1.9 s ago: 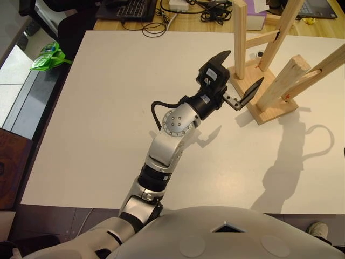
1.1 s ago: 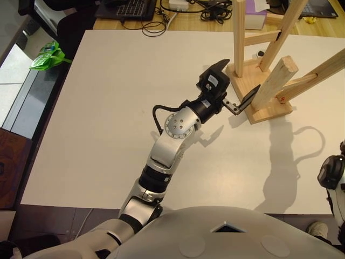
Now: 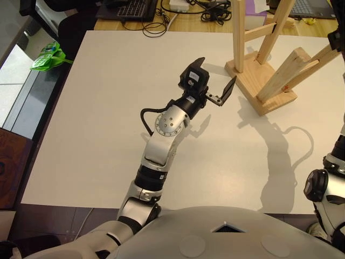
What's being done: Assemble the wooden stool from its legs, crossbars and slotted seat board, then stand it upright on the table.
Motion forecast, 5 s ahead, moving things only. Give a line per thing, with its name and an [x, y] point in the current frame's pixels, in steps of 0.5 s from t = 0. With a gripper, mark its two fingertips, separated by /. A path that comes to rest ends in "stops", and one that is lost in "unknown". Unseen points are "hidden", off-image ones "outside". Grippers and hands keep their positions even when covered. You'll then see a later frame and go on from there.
wooden stool: [272, 62] [272, 62] [272, 61] [272, 61] [273, 60] [257, 74] [243, 103] [244, 105] [244, 105] [244, 106] [249, 108]
left gripper: [205, 58]/[236, 76] [200, 75]/[229, 91] [195, 84]/[221, 99] [187, 80]/[214, 94] [180, 76]/[207, 90] [138, 52]/[169, 66] [124, 52]/[155, 65] [125, 39]/[157, 55] [129, 76]/[158, 90] [155, 106]/[175, 121] [184, 120]/[193, 130]
right gripper: outside outside [271, 111]/[279, 107] [266, 105]/[275, 102] [261, 100]/[270, 98] [249, 114]/[257, 112] [249, 145]/[257, 140] [247, 148]/[255, 140] [276, 150]/[281, 139] [287, 151]/[289, 144] [279, 147]/[279, 145]

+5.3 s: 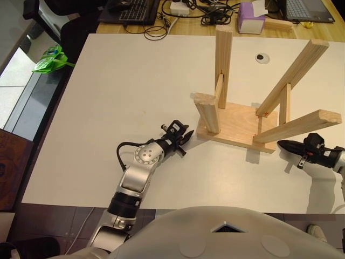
wooden stool: [252, 108] [252, 108] [251, 109] [247, 106] [243, 100] [242, 99] [240, 97] [238, 101] stops
left gripper: [189, 126]/[194, 130] [193, 128]/[195, 131] [195, 130]/[196, 132] [191, 130]/[192, 132] [185, 128]/[186, 130] [184, 124]/[185, 127] [183, 120]/[183, 123] [180, 114]/[181, 117] [178, 110]/[180, 112] [178, 109]/[180, 112] [165, 114]/[166, 117]
right gripper: [277, 143]/[278, 141] [275, 148]/[276, 145] [274, 151]/[275, 148] [273, 152]/[274, 149] [274, 151]/[274, 148] [277, 149]/[278, 146] [281, 147]/[282, 144] [281, 143]/[282, 139] [281, 140]/[282, 136] [280, 138]/[282, 134] [294, 139]/[295, 137]

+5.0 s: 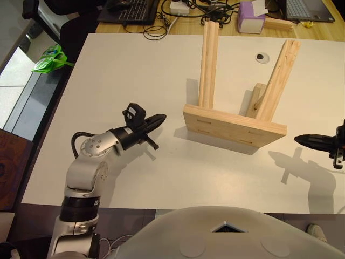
wooden stool: [238, 101] [238, 101] [238, 101] [239, 101] [239, 102] [240, 103] [236, 107] [236, 112] [241, 104] [243, 92] [244, 83]
left gripper: [165, 114]/[166, 117] [178, 126]/[178, 128] [182, 126]/[182, 129] [186, 127]/[186, 129] [187, 127]/[188, 130] [188, 128]/[189, 131] [185, 134]/[185, 137] [181, 139]/[181, 142] [180, 134]/[181, 137] [178, 124]/[179, 126] [176, 110]/[177, 113]
right gripper: [294, 139]/[295, 137] [271, 149]/[271, 147] [268, 148]/[269, 146] [266, 146]/[267, 144] [265, 147]/[266, 144] [265, 149]/[266, 147] [267, 152]/[268, 149] [270, 158]/[272, 155] [280, 151]/[281, 148] [287, 139]/[289, 136] [293, 129]/[295, 125]

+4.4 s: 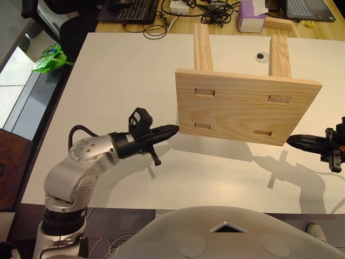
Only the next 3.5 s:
wooden stool: [243, 94] [244, 85] [245, 76] [245, 72] [242, 76] [240, 80] stops
left gripper: [178, 126]/[179, 129] [176, 113]/[177, 116] [174, 100]/[175, 103] [167, 88]/[169, 92] [151, 79]/[156, 83] [135, 71]/[142, 74] [139, 84]/[146, 84] [141, 86]/[148, 85]
right gripper: [286, 141]/[288, 138] [292, 131]/[293, 127] [297, 121]/[299, 117] [304, 111]/[306, 107] [314, 102]/[316, 98] [323, 93]/[326, 90] [296, 94]/[303, 96] [286, 92]/[293, 93]

